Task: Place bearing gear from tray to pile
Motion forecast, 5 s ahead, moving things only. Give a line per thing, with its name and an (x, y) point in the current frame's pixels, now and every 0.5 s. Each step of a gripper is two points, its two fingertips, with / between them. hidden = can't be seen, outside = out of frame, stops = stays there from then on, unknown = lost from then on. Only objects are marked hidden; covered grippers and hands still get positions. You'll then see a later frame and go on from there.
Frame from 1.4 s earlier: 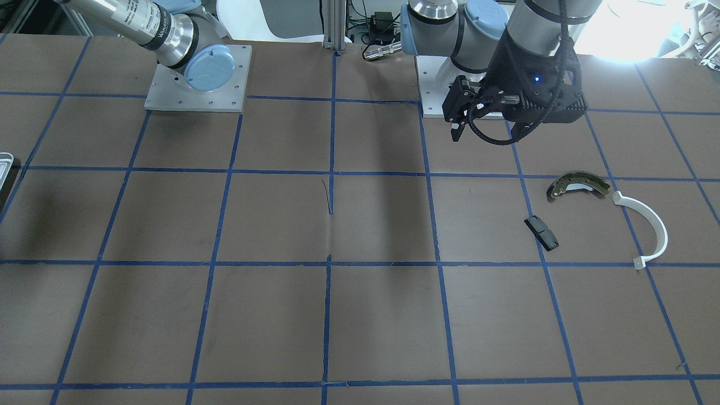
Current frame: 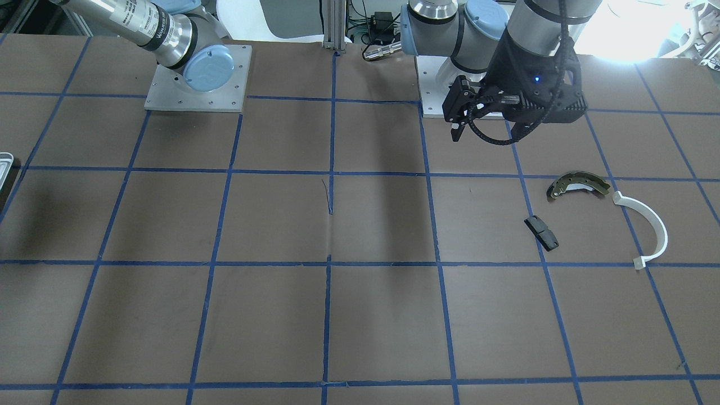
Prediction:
robot's left gripper: (510, 139)/(456, 138) (510, 139)/(456, 138) (511, 139)/(456, 139) (511, 139)/(456, 139) (511, 139)/(456, 139) (511, 139)/(456, 139) (510, 141)/(456, 140) (493, 160)/(440, 161) (418, 222)/(370, 223) (372, 252)/(329, 249) (362, 263)/(322, 259)
robot's right gripper: outside outside outside (91, 163)/(79, 161) (225, 197)/(214, 194) (328, 243)/(318, 239) (346, 253)/(321, 243) (280, 232)/(238, 220) (147, 195)/(98, 189) (14, 174)/outside outside

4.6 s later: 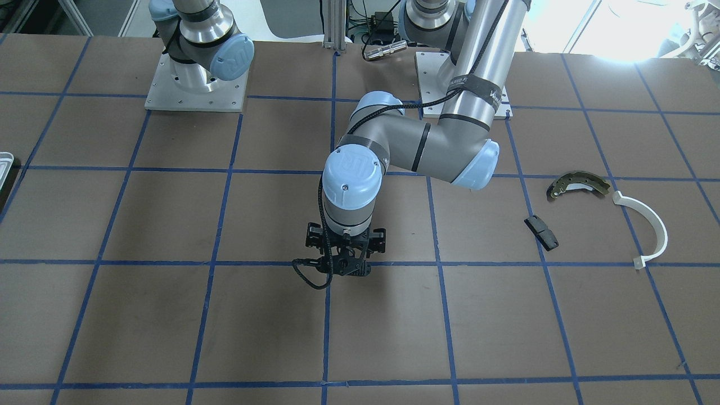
robot's left gripper: (366, 255)/(324, 251) (362, 262)/(322, 258) (358, 259)/(321, 255) (353, 260)/(326, 256) (364, 263)/(353, 263) (464, 258)/(453, 259) (561, 246)/(551, 246) (585, 249)/(576, 249) (600, 246)/(576, 246) (611, 249)/(574, 246) (563, 253)/(524, 249)
robot's right gripper: outside outside outside outside outside outside (64, 165)/(56, 165) (189, 183)/(182, 181) (306, 231)/(299, 229) (342, 247)/(332, 244) (342, 260)/(305, 249)

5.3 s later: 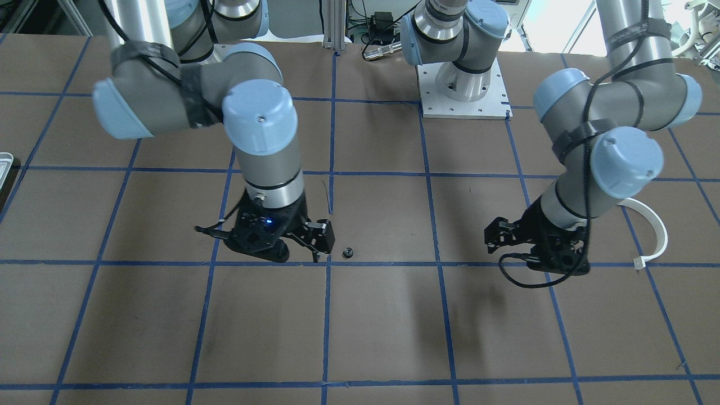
robot's left gripper: (514, 254)/(475, 249) (435, 250)/(397, 248) (380, 250)/(344, 251) (366, 254)/(335, 258) (356, 253)/(342, 255) (378, 250)/(367, 252) (479, 240)/(468, 241) (577, 219)/(566, 218) (615, 223)/(605, 222) (608, 237)/(599, 236) (606, 251)/(596, 249)
robot's right gripper: (294, 253)/(246, 241) (192, 172)/(133, 165) (187, 136)/(128, 131) (194, 143)/(137, 139) (186, 141)/(124, 137) stops

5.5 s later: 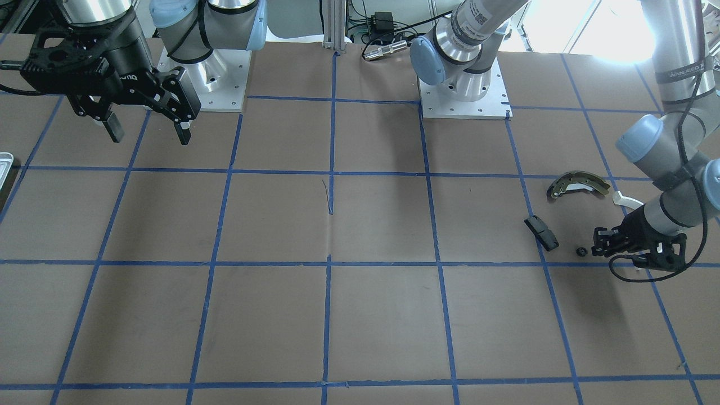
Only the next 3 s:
robot's left gripper: (602, 253)/(593, 252) (610, 254)/(586, 251) (586, 254)/(552, 251) (545, 211)/(501, 208) (515, 135)/(461, 131) stops

